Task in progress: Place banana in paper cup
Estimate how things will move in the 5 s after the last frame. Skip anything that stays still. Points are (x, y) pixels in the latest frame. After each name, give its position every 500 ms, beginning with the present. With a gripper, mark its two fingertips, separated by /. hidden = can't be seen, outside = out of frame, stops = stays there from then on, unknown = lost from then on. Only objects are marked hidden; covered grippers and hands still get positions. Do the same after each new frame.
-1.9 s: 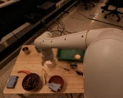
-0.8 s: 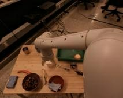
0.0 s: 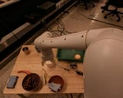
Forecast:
robot's right gripper: (43, 64)/(55, 63) (43, 64)/(55, 63) (43, 64)/(55, 63) (43, 64)/(55, 63) (43, 65)/(55, 64) (41, 67)/(53, 66) (41, 69)/(53, 67) (40, 70)/(52, 68) (39, 69)/(50, 67) (38, 70)/(48, 68) (38, 72)/(48, 70)

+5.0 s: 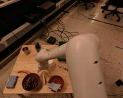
peeled banana: (44, 77) (44, 77) (44, 77) (43, 71) (38, 58) (40, 48) (48, 48) (51, 51) (50, 53) (50, 55) (50, 56)
robot's right gripper: (38, 72)/(48, 70) (40, 73)/(47, 72) (43, 72)/(44, 72) (40, 66)/(41, 66) (35, 54)/(36, 53) (38, 44)/(39, 44) (46, 44)/(47, 44) (50, 46)/(51, 45) (49, 46)/(50, 46) (48, 48)/(49, 47) (49, 48)/(50, 48)

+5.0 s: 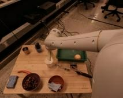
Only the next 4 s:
peeled banana: (50, 56) (50, 56) (49, 57) (49, 57) (49, 58) (49, 58) stops
robot's right gripper: (49, 48)/(50, 48) (50, 49)/(50, 49) (48, 50)/(49, 50) (47, 50)/(48, 50) (46, 51)/(46, 50) (46, 51)/(47, 51) (47, 51)/(48, 51) (44, 52)/(50, 52) (41, 52)/(54, 52)

